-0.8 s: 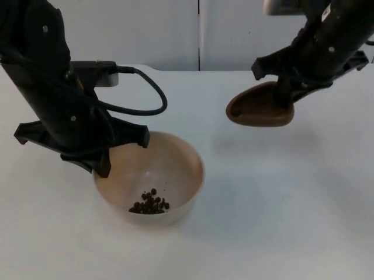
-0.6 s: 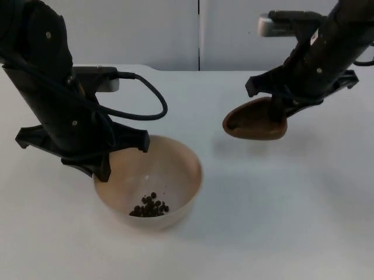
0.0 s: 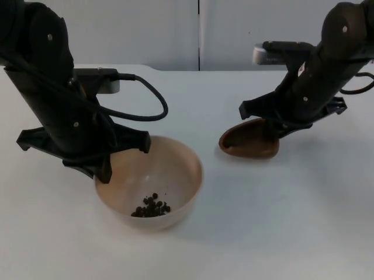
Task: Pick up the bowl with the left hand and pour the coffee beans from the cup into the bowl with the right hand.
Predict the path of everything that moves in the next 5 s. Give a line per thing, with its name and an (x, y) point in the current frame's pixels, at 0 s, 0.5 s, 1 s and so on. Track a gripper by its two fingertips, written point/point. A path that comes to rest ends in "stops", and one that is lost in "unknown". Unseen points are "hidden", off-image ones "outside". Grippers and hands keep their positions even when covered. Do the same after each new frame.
robot's left gripper: (107, 178)/(107, 178) (107, 178)/(107, 178) (107, 177)/(108, 177) (83, 177)/(130, 180) (81, 151)/(131, 152) (57, 43)/(115, 39) outside outside outside outside outside
robot's right gripper: (267, 138)/(273, 138) (266, 141)/(273, 141) (265, 142)/(279, 141) (257, 137)/(287, 136) (266, 72)/(299, 71) (297, 0)/(335, 1) outside outside outside outside outside

